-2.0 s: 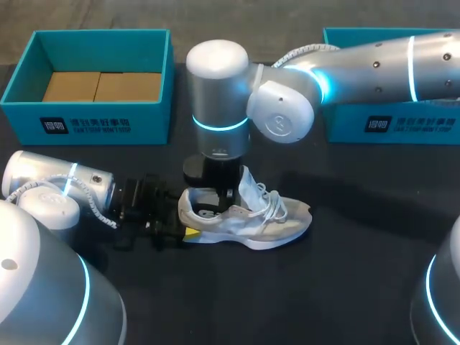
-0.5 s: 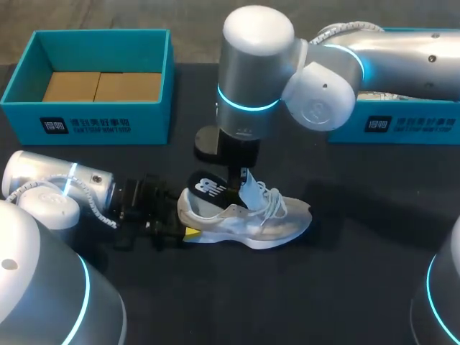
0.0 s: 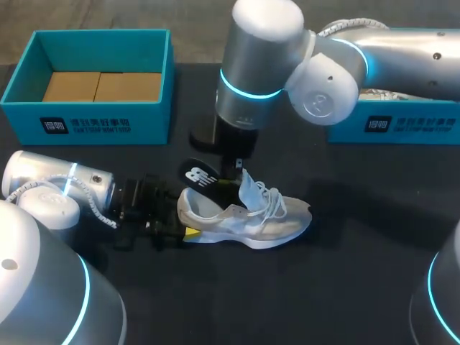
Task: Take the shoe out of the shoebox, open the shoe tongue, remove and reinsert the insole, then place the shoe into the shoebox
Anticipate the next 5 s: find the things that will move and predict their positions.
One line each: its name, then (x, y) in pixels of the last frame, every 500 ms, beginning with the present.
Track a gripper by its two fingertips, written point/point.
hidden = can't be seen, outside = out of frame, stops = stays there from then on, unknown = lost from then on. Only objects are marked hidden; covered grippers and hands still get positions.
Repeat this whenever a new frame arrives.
black and blue insole: (234, 200) (228, 196) (223, 193) (223, 194) (222, 194) (221, 191) (213, 178) (206, 164) (202, 156) (187, 124) (175, 92)
robot's right gripper: (224, 181)/(224, 181) (213, 177)/(213, 176) (211, 181)/(211, 171) (215, 185)/(215, 176) (208, 189)/(210, 182) (205, 186)/(206, 185) (192, 157)/(192, 156) (188, 143)/(189, 142) (188, 143)/(189, 142) (174, 108)/(175, 108) (165, 73)/(165, 72)

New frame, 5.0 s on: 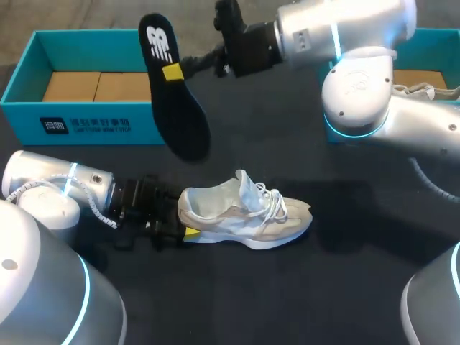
black and blue insole: (175, 92) (193, 85) (211, 78) (236, 92) (262, 101) (288, 109) (294, 111) (301, 114) stops
robot's left gripper: (202, 205)/(200, 231) (202, 205)/(200, 231) (202, 205)/(200, 231) (202, 205)/(200, 231) (202, 205)/(200, 231) (202, 205)/(200, 231) (202, 205)/(200, 231) (202, 205)/(200, 231) (202, 205)/(200, 231) (198, 203)/(194, 233) (189, 195)/(185, 224)
robot's right gripper: (165, 73)/(165, 72) (180, 46)/(180, 46) (205, 53)/(205, 53) (230, 63)/(230, 62) (256, 69)/(256, 69) (283, 77)/(284, 77) (299, 81)/(299, 81) (298, 85)/(298, 84) stops

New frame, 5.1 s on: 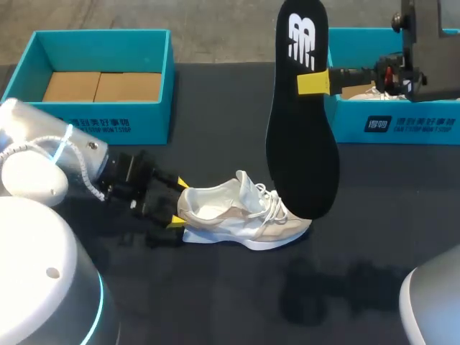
robot's left gripper: (187, 192)/(184, 221) (186, 187)/(180, 214) (187, 183)/(179, 209) (194, 179)/(185, 206) (198, 180)/(190, 207) (200, 179)/(191, 207) (214, 172)/(208, 201) (231, 173)/(226, 202) (241, 182)/(238, 202) (240, 196)/(239, 199) (233, 189)/(233, 190)

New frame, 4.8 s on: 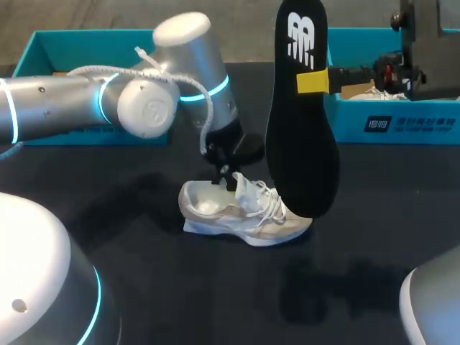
white and beige sneaker: (244, 213) (241, 203) (239, 194) (237, 184) (237, 188) (241, 196) (243, 200) stops
black and blue insole: (302, 115) (302, 115) (302, 115) (302, 115) (302, 115) (302, 115) (302, 115) (302, 115) (302, 115) (302, 115) (309, 108)
robot's left gripper: (241, 195)/(241, 196) (231, 183)/(230, 184) (247, 177)/(246, 177) (249, 174)/(247, 173) (248, 179)/(247, 179) (252, 189)/(251, 188) (254, 192)/(252, 191) (271, 189)/(247, 180) (280, 154)/(244, 148) (270, 138)/(231, 135) (271, 132)/(232, 135)

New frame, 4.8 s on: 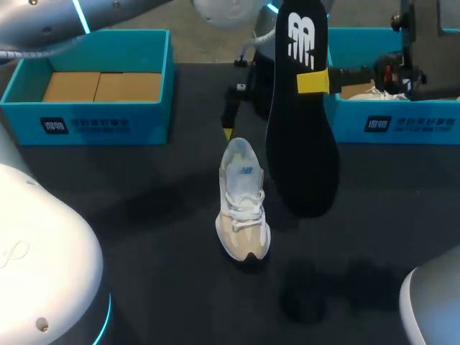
black and blue insole: (302, 115) (320, 96) (338, 78) (334, 79) (319, 84) (294, 86) (269, 87) (253, 84) (249, 83) stops
robot's left gripper: (269, 138)/(230, 136) (262, 126)/(221, 133) (244, 110)/(202, 126) (225, 85)/(183, 109) (214, 68)/(183, 98) (214, 57)/(200, 92) (233, 59)/(231, 95) (246, 57)/(245, 93) (240, 64)/(240, 90) (245, 71)/(245, 81) (248, 75)/(248, 78)
robot's right gripper: (298, 85)/(298, 85) (318, 58)/(318, 58) (341, 30)/(341, 31) (335, 38)/(335, 39) (307, 49)/(307, 50) (290, 51)/(290, 52) (270, 55)/(270, 56) (249, 52)/(249, 53) (253, 52)/(253, 53) (250, 54)/(250, 55) (248, 49)/(249, 64)

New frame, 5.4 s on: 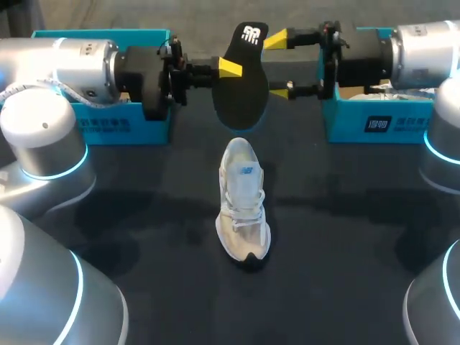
black and blue insole: (242, 79) (238, 81) (236, 81) (236, 79) (235, 75) (230, 73) (230, 71) (230, 72) (231, 78) (233, 87) (235, 95)
robot's left gripper: (241, 72)/(241, 75) (237, 74)/(237, 77) (236, 74)/(236, 77) (235, 69)/(235, 72) (235, 71)/(235, 74) (230, 72)/(229, 76) (229, 72)/(229, 75) (228, 72)/(228, 74) (229, 75)/(229, 75) (229, 74)/(228, 72) (232, 78)/(232, 76)
robot's right gripper: (266, 48)/(269, 85) (306, 57)/(306, 95) (318, 58)/(316, 96) (318, 59)/(317, 96) (318, 59)/(317, 96) (318, 59)/(317, 96) (318, 59)/(317, 96) (318, 59)/(317, 96) (318, 59)/(317, 96) (318, 59)/(317, 96) (313, 59)/(316, 95)

